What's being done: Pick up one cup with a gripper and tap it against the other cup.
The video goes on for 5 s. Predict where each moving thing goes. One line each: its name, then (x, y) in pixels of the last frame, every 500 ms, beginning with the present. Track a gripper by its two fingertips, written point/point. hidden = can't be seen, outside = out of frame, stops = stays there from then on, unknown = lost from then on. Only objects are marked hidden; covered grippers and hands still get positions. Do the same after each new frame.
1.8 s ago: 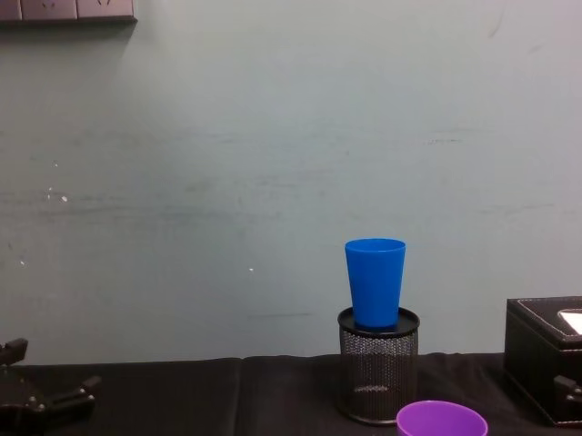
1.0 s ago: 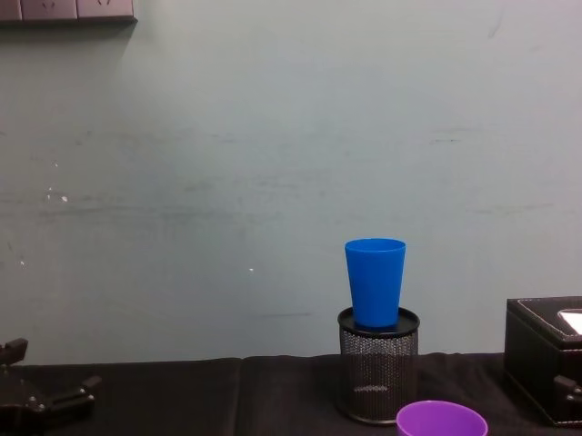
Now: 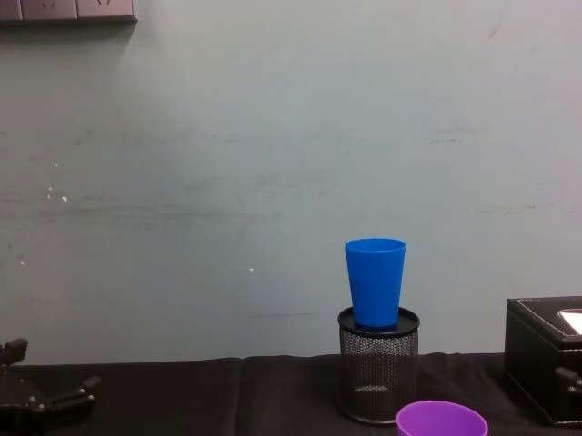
purple plastic cup: (440, 434) (440, 434) (440, 434) (440, 434) (440, 434) (440, 434) (440, 434) (440, 434) (441, 411) (437, 365) (430, 321)
robot's right gripper: (562, 378)/outside (552, 399)/outside outside outside outside/(475, 421) outside/(454, 406) outside/(451, 405) outside/(446, 407) (396, 424)/(442, 393) (389, 321)/(434, 296) (378, 284)/(424, 263)

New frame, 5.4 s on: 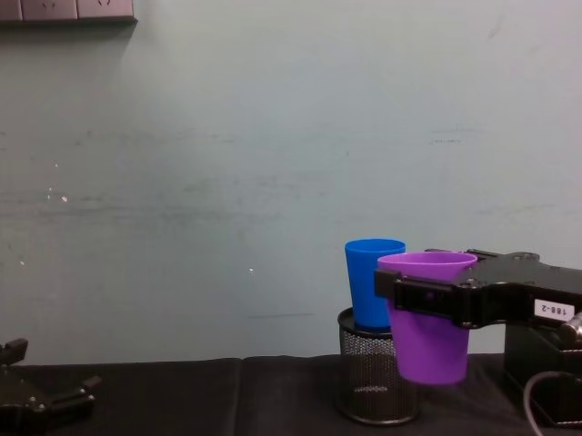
purple plastic cup: (429, 317) (429, 317) (429, 318) (429, 318) (429, 318) (428, 321) (422, 328) (405, 325) (398, 309) (390, 294) (385, 282)
robot's right gripper: (378, 282)/(424, 261) (379, 283)/(425, 262) (378, 284)/(425, 263) (378, 284)/(425, 263) (378, 284)/(425, 263) (378, 284)/(425, 263) (374, 297)/(421, 278) (359, 294)/(403, 279) (351, 280)/(393, 267) (347, 272)/(389, 259) (346, 255)/(388, 243)

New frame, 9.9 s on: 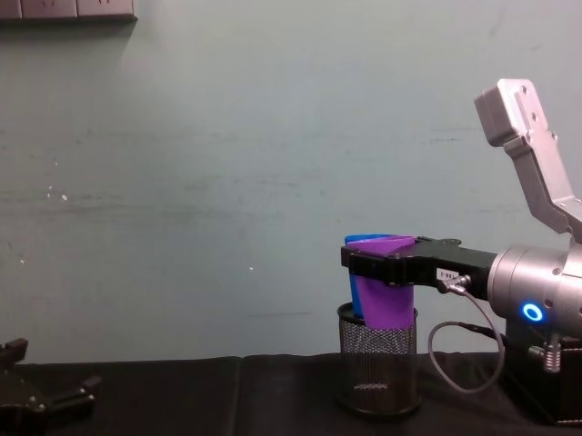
purple plastic cup: (385, 282) (423, 351) (440, 419) (440, 434) (436, 434) (426, 434) stops
robot's right gripper: (346, 256)/(388, 244) (373, 313)/(419, 293) (389, 390)/(440, 362) outside/(445, 408) (387, 430)/(440, 404) (379, 431)/(433, 406) (378, 432)/(434, 405) outside/(443, 404) (375, 406)/(449, 371) (419, 327)/(492, 303) (498, 354)/(574, 333)

